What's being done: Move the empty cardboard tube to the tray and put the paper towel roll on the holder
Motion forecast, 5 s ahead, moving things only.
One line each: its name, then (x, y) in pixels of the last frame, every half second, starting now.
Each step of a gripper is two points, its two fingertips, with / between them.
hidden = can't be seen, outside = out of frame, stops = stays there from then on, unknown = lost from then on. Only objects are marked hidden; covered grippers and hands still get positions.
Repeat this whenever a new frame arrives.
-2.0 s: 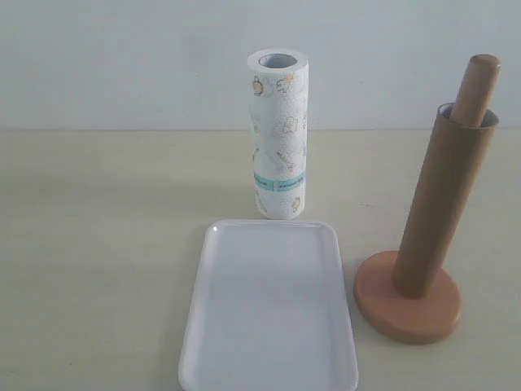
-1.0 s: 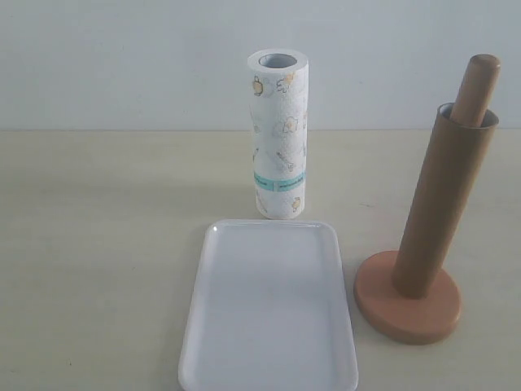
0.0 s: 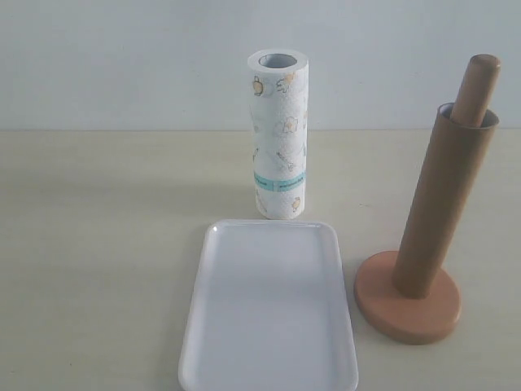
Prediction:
brown cardboard tube: (442, 200) (442, 200) (442, 200) (442, 200) (441, 201) (435, 203) (433, 205) (439, 205) (439, 190) (463, 120) (492, 37)
right gripper: outside (423, 257)/(469, 245) (421, 244)/(467, 230) (433, 205)/(483, 192) (412, 207)/(459, 195) (411, 206)/(451, 194) (421, 203)/(452, 192) (424, 199)/(455, 187) (424, 181)/(456, 170) outside outside

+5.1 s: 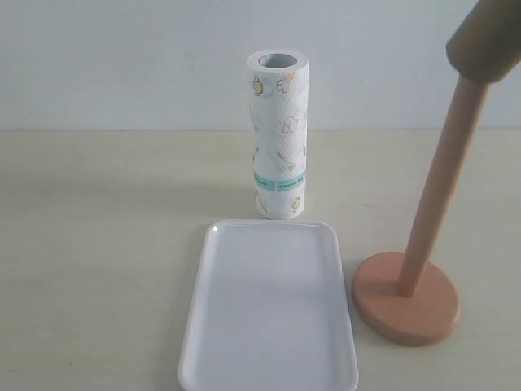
brown cardboard tube: (498, 20) (422, 17) (336, 105) (249, 192) (259, 235) (270, 269) (281, 291) (289, 301) (294, 304) (303, 303) (303, 303)
right gripper: outside outside outside (232, 147)/(253, 141) (236, 187)/(259, 175) (238, 218)/(263, 202) (238, 236)/(264, 220) (240, 243)/(262, 228) (233, 218)/(251, 201) (212, 141)/(218, 119) (227, 16)/(231, 7)

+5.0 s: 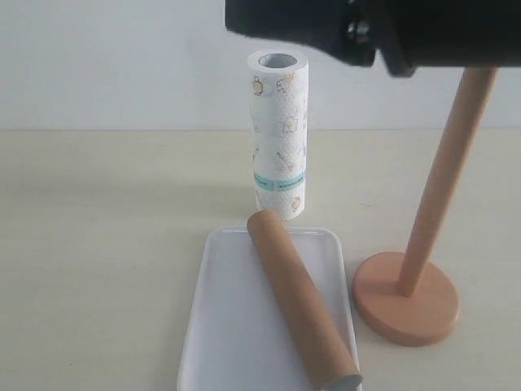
right gripper: (227, 16)/(231, 7) (403, 2)/(410, 0) (423, 248)/(431, 220) outside outside outside outside outside outside outside outside

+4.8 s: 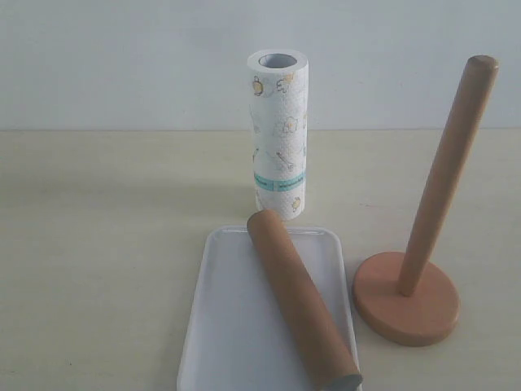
printed white paper towel roll: (279, 134) (279, 134) (279, 134) (279, 134) (279, 134) (279, 134) (279, 134) (280, 133) (281, 132) (289, 106) (335, 66)
left gripper: outside outside outside (132, 111)/(122, 103) (210, 125)/(179, 106) (263, 137)/(218, 109) (290, 135)/(246, 105) (301, 132)/(261, 107) (306, 130)/(272, 112) (315, 105)/(283, 86) outside

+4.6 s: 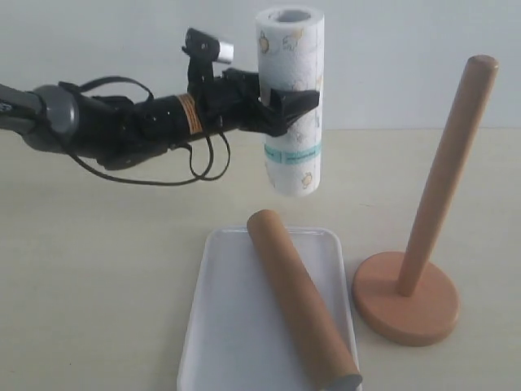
printed white paper towel roll: (291, 99) (346, 58) (400, 16) (442, 11) (447, 43) (442, 81) (438, 119) (433, 151) (428, 183) (426, 202) (427, 201)
left gripper: (317, 99)/(285, 80) outside outside outside outside outside (478, 126)/(431, 88) (476, 144)/(427, 101) (475, 161)/(422, 113) (491, 108)/(437, 72) (480, 24)/(437, 12)

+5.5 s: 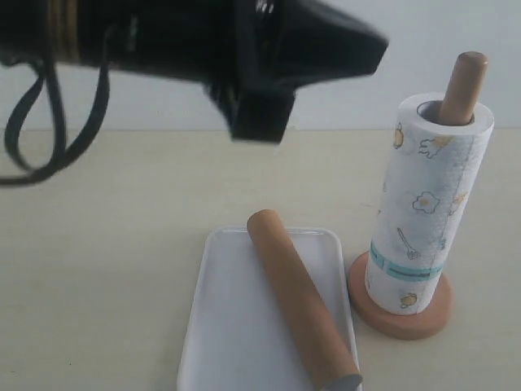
left gripper: (384, 52)/(371, 42) (294, 274)/(291, 257) (184, 204)/(181, 187) outside outside outside outside outside outside outside outside

